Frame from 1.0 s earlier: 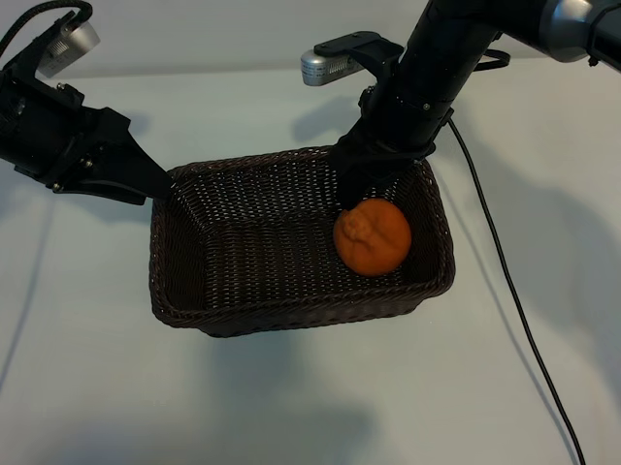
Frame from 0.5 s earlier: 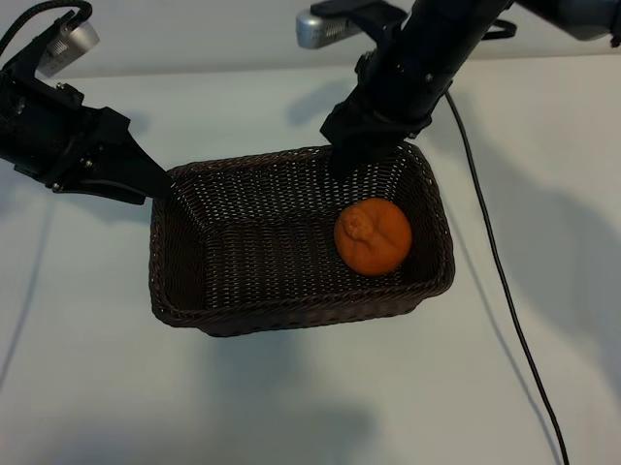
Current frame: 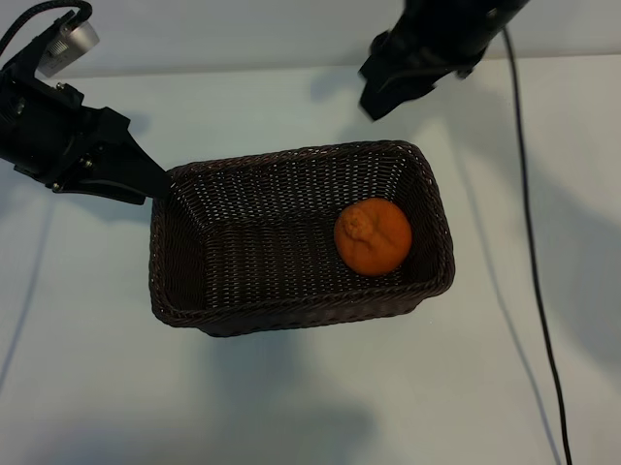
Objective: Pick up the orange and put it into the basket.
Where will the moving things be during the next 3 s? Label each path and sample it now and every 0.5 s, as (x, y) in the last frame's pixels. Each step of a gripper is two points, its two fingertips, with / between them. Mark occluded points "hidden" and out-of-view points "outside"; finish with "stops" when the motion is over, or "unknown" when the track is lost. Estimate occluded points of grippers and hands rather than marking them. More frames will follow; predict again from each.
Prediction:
robot's left gripper: (145, 194)/(168, 189) (145, 194)/(168, 189) (145, 194)/(168, 189) (145, 195)/(168, 189) (145, 193)/(168, 187) (143, 124)/(165, 118) (142, 124)/(165, 119)
robot's right gripper: (372, 107)/(403, 89) (440, 73)/(471, 60) (458, 145)/(482, 135) (504, 103)/(529, 97) (507, 89)/(531, 86) stops

